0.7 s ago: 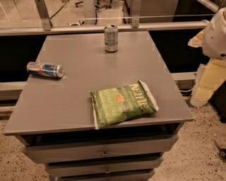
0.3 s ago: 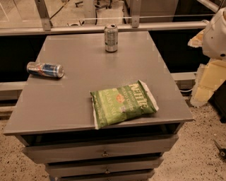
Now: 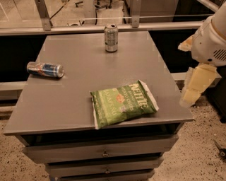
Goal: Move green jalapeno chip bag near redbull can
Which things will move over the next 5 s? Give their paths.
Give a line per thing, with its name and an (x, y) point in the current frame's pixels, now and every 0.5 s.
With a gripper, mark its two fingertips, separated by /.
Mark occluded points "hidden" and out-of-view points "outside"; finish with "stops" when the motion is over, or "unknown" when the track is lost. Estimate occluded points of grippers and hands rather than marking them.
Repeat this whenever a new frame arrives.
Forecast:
green jalapeno chip bag: (123, 104) (123, 104) (123, 104) (123, 105) (121, 107) (122, 104) (133, 90) (143, 79) (146, 79) (133, 68) (120, 58)
robot gripper with yellow fingers: (184, 105)/(180, 48) (162, 108)/(159, 59) (148, 113)/(145, 67) (138, 116)/(135, 76) (130, 112)/(128, 87) (130, 106)/(129, 90) (141, 90)/(139, 79) (151, 78)/(150, 68) (153, 77)/(151, 67) (139, 67)/(138, 59) (125, 57)/(125, 50)

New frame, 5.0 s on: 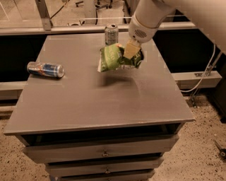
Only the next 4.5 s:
green jalapeno chip bag: (120, 58) (114, 53) (105, 53) (95, 54) (90, 56) (87, 60) (85, 64) (86, 67) stops
robot gripper with yellow fingers: (125, 57)/(125, 50) (118, 53)/(118, 46) (109, 52)/(110, 46) (99, 54)/(100, 47) (95, 56)/(95, 50) (92, 60)/(93, 53) (90, 63)/(91, 56) (87, 71)/(92, 54) (90, 74)/(98, 52) (97, 77)/(106, 52)

